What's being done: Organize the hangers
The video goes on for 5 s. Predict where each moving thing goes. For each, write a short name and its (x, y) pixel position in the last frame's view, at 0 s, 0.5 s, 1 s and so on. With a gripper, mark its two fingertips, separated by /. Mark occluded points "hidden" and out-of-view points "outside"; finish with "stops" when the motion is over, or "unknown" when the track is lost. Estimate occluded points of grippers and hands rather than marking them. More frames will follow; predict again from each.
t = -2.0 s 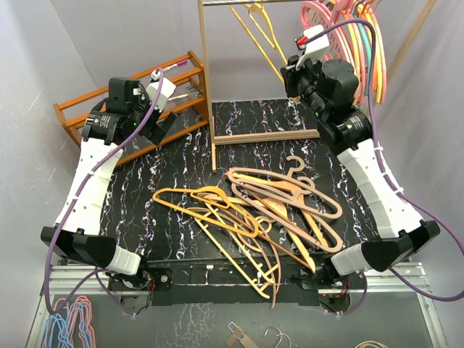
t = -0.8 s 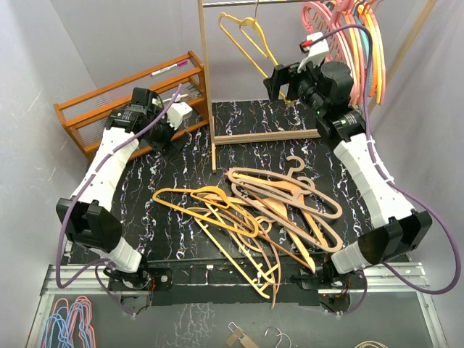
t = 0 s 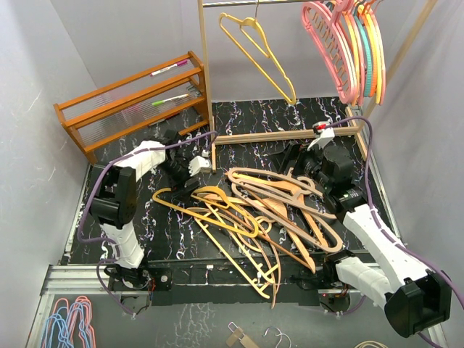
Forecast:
yellow hanger with metal hook: (207, 207) (208, 205) (210, 198) (207, 194) (207, 183) (211, 183) (213, 184) (214, 188) (213, 189) (212, 189) (206, 196)
beige plastic hanger: (286, 189) (287, 188) (292, 185) (294, 181) stops
beige plastic hanger: (290, 212) (290, 211) (291, 202) stops
orange wooden hanger: (287, 203) (287, 202) (289, 197) stops
left gripper: (176, 199)/(198, 183) (176, 199)/(194, 189) (180, 191)/(184, 188) (174, 185)/(177, 182) (173, 175)/(176, 172) (170, 161)/(183, 154) (174, 152)/(189, 143) (187, 150)/(194, 142) (192, 150)/(196, 142) (198, 152)/(201, 146) (195, 159)/(202, 140)
right gripper: (274, 161)/(290, 174) (267, 160)/(285, 175) (260, 171)/(275, 183) (248, 188)/(263, 194) (242, 193)/(258, 199) (244, 192)/(253, 196) (247, 192)/(250, 195) (248, 195)/(251, 199) (247, 196)/(249, 199) stops

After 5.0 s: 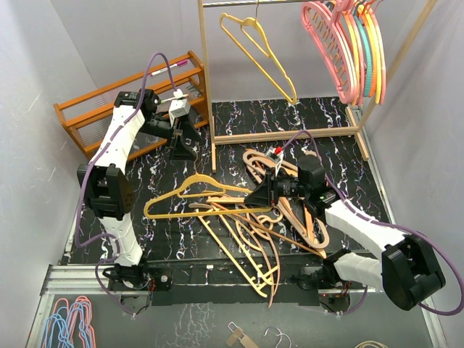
yellow hanger with metal hook: (205, 196) (225, 162) (252, 110) (254, 70) (242, 47) (232, 53) stops
left gripper: (195, 159)/(202, 140) (183, 159)/(191, 136) (167, 153)/(181, 125) (160, 149)/(175, 117) (160, 151)/(176, 120) (164, 157)/(179, 128) (185, 171)/(201, 146) (221, 157)/(240, 137) (236, 157)/(253, 140) (245, 157)/(258, 145) (244, 157)/(251, 152)
right gripper: (244, 199)/(247, 202) (259, 175)/(262, 176) (280, 138)/(284, 136) (278, 102)/(283, 98) (266, 80)/(271, 76) (257, 91)/(264, 86) (264, 143)/(282, 136) (280, 166)/(299, 172) (288, 164)/(306, 171) (294, 162)/(310, 171) (294, 162)/(310, 171)

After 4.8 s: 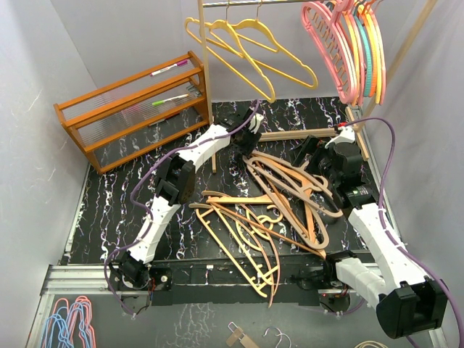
beige plastic hanger: (294, 181) (292, 183) (282, 167) (240, 170) (212, 172) (209, 174) (205, 170) (201, 164) (200, 163) (199, 163) (201, 168)
left gripper: (245, 157)/(253, 151) (243, 158)/(247, 154) (230, 136)/(235, 132) (186, 137)/(191, 133) (165, 136)/(170, 132) (170, 134)/(175, 130) (171, 127)/(176, 123) (170, 121)/(174, 116) stops
right gripper: (294, 162)/(310, 171) (294, 162)/(310, 171) (291, 170)/(307, 187) (280, 173)/(298, 189) (269, 184)/(287, 198) (259, 188)/(276, 199) (246, 194)/(260, 203) (234, 200)/(245, 207) (230, 203)/(241, 210) (225, 202)/(232, 208) (225, 203)/(228, 207)

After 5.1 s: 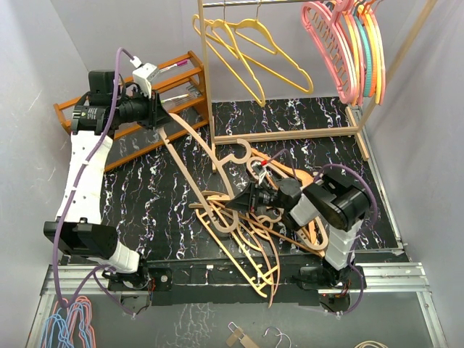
yellow hanger with metal hook: (257, 49) (257, 49) (257, 49) (257, 49) (257, 49) (257, 49) (258, 49) (277, 50) (284, 52) (279, 54) (286, 52)
yellow hanger with metal hook: (229, 53) (229, 53) (229, 53) (229, 53) (229, 53) (230, 53) (237, 53) (267, 51) (278, 52) (273, 54) (283, 53)
beige plastic hanger: (202, 170) (217, 174) (235, 147) (254, 147) (263, 150) (258, 108) (253, 68) (276, 52) (276, 47) (252, 45) (249, 45)
left gripper: (167, 123)/(172, 119) (167, 133)/(172, 128) (170, 137)/(179, 131) (169, 146)/(181, 138) (167, 153)/(180, 144) (166, 158)/(179, 150) (167, 159)/(180, 151) (167, 160)/(180, 152) stops
right gripper: (225, 204)/(228, 207) (244, 202)/(247, 205) (262, 175)/(264, 179) (276, 169)/(279, 173) (283, 169)/(287, 174) (280, 134)/(284, 134) (272, 98)/(277, 96) (287, 82)/(292, 80) (284, 73)/(289, 70) (265, 66)/(270, 63) (263, 67)/(269, 64)

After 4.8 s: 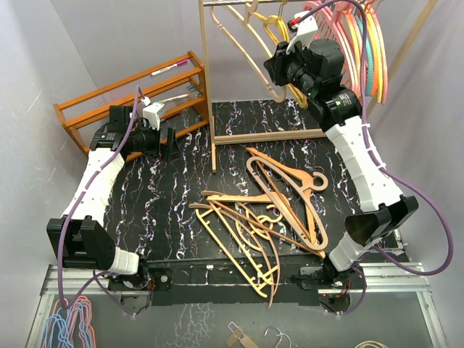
yellow hanger with metal hook: (286, 54) (287, 49) (280, 48) (277, 49) stops
yellow hanger with metal hook: (283, 54) (284, 50) (277, 50) (274, 51) stops
right gripper: (264, 65)/(269, 62) (263, 71)/(268, 68) (263, 62)/(268, 59) (261, 63)/(266, 60) (259, 67)/(264, 64) (257, 67)/(262, 64) (258, 69)/(264, 66) (261, 71)/(266, 68) (267, 80)/(272, 76) stops

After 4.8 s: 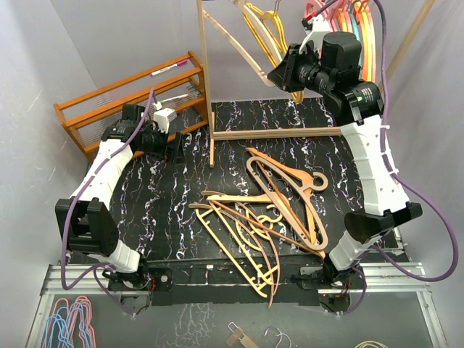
beige plastic hanger: (244, 36) (245, 41) (247, 46) (252, 45) (259, 44) (258, 43) (256, 44) (255, 44) (248, 46) stops
beige plastic hanger: (290, 199) (290, 199) (290, 199) (290, 199) (290, 199) (289, 198) (280, 194) (256, 186) (232, 186) (225, 178) (225, 169)
left gripper: (173, 165)/(185, 159) (173, 165)/(185, 160) (182, 165)/(194, 158) (223, 165)/(237, 151) (244, 168)/(261, 169) (244, 165)/(255, 163) (235, 157)/(241, 154) (209, 143)/(215, 140) (179, 149)/(185, 146) (170, 147)/(175, 143) (169, 142)/(174, 137)
right gripper: (268, 77)/(272, 73) (264, 89)/(274, 91) (266, 112)/(281, 121) (288, 168)/(303, 186) (286, 168)/(302, 186) (286, 168)/(302, 185) (283, 171)/(300, 187) (276, 180)/(292, 195) (265, 188)/(283, 204) (260, 195)/(278, 209) (257, 196)/(268, 204)

